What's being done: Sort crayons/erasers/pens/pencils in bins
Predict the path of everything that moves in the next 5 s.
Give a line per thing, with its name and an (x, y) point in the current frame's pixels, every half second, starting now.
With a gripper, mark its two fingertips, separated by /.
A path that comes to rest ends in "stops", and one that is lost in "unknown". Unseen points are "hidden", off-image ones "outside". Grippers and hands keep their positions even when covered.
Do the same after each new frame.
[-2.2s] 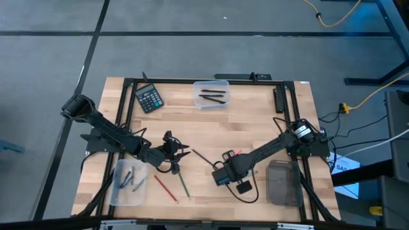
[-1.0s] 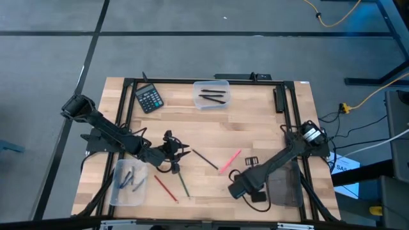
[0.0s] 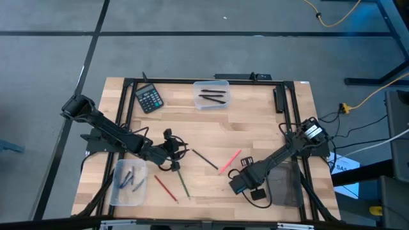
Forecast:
gray crayon: hidden hidden hidden hidden hidden (194, 174) (193, 169) (190, 154) (173, 164) (157, 173) hidden
robot's left gripper: (188, 145)/(189, 149) (187, 146)/(188, 151) (191, 154)/(191, 159) (194, 159)/(193, 164) (198, 169)/(195, 176) (199, 172)/(197, 177) (200, 171)/(199, 172) (199, 155)/(199, 155) (180, 159)/(180, 160) (154, 184)/(154, 184) (140, 190)/(140, 190)
robot's right gripper: (250, 179)/(249, 176) (249, 178)/(249, 177) (247, 180)/(247, 178) (214, 177)/(214, 176) (195, 178)/(195, 176) (195, 176)/(195, 174) (195, 174)/(195, 172) (198, 158)/(198, 152) (205, 153)/(204, 146) (191, 150)/(191, 143) (186, 139)/(186, 132)

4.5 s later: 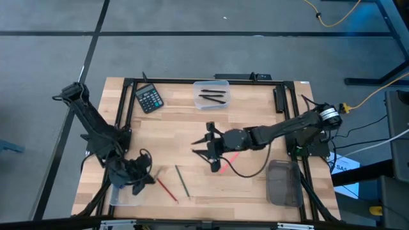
gray crayon: (157, 173) hidden hidden hidden (138, 185) stops
robot's left gripper: (156, 182)/(156, 182) (140, 190)/(141, 190) (133, 193)/(134, 193) (130, 184)/(130, 185) (127, 175)/(129, 177) (138, 177)/(139, 180) (159, 155)/(159, 157) (181, 134)/(181, 137) (181, 122)/(181, 127) (186, 135)/(185, 140) (198, 139)/(196, 144)
robot's right gripper: (192, 151)/(191, 144) (187, 139)/(186, 132) (186, 143)/(186, 136) (188, 144)/(187, 137) (188, 140)/(188, 133) (208, 128)/(210, 122) (226, 147)/(227, 142) (234, 164)/(234, 160) (225, 159)/(226, 156) (217, 162)/(217, 158) (228, 166)/(227, 158)

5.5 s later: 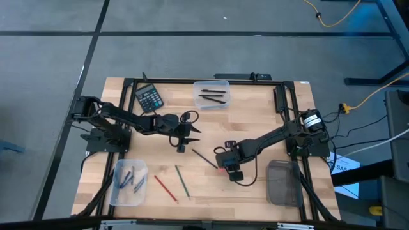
pink pencil: (230, 161) (226, 161) (222, 162) (221, 162) hidden hidden hidden (279, 187) stops
robot's left gripper: (201, 133)/(200, 140) (200, 128)/(200, 134) (200, 128)/(200, 135) (203, 133)/(202, 140) (205, 149)/(203, 156) (205, 152)/(203, 159) (206, 145)/(205, 152) (197, 149)/(197, 156) (192, 151)/(193, 158) (184, 154)/(186, 160) (183, 159)/(185, 165)
robot's right gripper: (229, 167)/(228, 162) (222, 164)/(222, 163) (219, 163)/(218, 161) (219, 164)/(219, 163) (229, 165)/(230, 163) (272, 181)/(274, 180) (280, 180)/(283, 179) (241, 158)/(247, 153) (209, 148)/(212, 143) (203, 154)/(205, 149) (201, 155)/(201, 148)

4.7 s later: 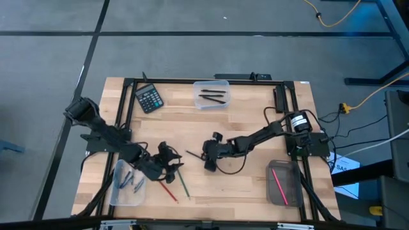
black pencil: (200, 157) (200, 157) (200, 157) (202, 151) (207, 142) (210, 137) (210, 137) (210, 137) (210, 137) (211, 136) hidden
robot's left gripper: (182, 157)/(184, 163) (184, 159)/(186, 165) (188, 167)/(189, 173) (189, 169)/(191, 175) (188, 162)/(190, 168) (186, 154)/(189, 159) (189, 146)/(191, 152) (191, 143)/(192, 149) (192, 141)/(193, 147) (198, 141)/(199, 148) (195, 133)/(196, 139)
robot's right gripper: (203, 154)/(204, 148) (199, 159)/(199, 153) (196, 159)/(196, 152) (198, 153)/(198, 152) (205, 140)/(205, 140) (213, 135)/(213, 133) (209, 134)/(210, 128) (211, 133)/(211, 131) (210, 139)/(211, 135) (215, 141)/(215, 140) (226, 149)/(226, 148)

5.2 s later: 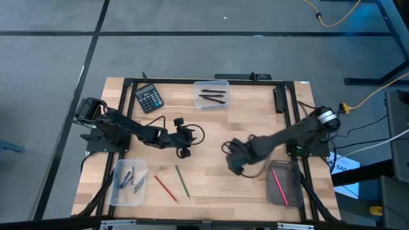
black pencil: hidden (247, 189) (242, 197) (242, 197) (246, 194) hidden hidden hidden hidden (280, 189) (280, 189)
robot's left gripper: (195, 131)/(196, 137) (198, 129)/(200, 135) (198, 129)/(199, 135) (198, 131)/(199, 137) (198, 131)/(199, 137) (198, 131)/(199, 137) (198, 131)/(199, 137) (197, 131)/(199, 137) (194, 130)/(196, 137) (181, 131)/(183, 138) (177, 136)/(179, 143)
robot's right gripper: (239, 154)/(239, 154) (268, 177)/(268, 177) (246, 189)/(247, 189) (240, 199)/(244, 195) (244, 192)/(244, 191) (243, 181)/(243, 181) (283, 180)/(284, 179) (272, 176)/(273, 176) (221, 175)/(223, 172) (188, 165)/(188, 160) (186, 172)/(182, 169)

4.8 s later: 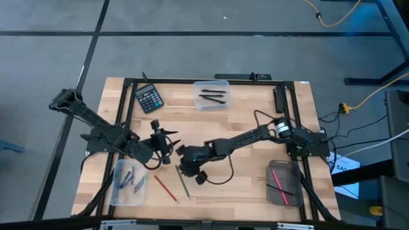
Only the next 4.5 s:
robot's left gripper: (178, 132)/(181, 139) (173, 135)/(175, 142) (171, 135)/(174, 141) (171, 135)/(174, 141) (171, 135)/(174, 142) (171, 135)/(174, 142) (170, 132)/(174, 139) (170, 131)/(173, 138) stops
robot's right gripper: (181, 173)/(178, 169) (179, 169)/(175, 168) (184, 165)/(180, 167) (181, 175)/(177, 177) (187, 169)/(185, 170) (174, 179)/(172, 178) (181, 187)/(180, 185) (195, 174)/(194, 172) (173, 178)/(172, 176) (177, 178)/(176, 176)

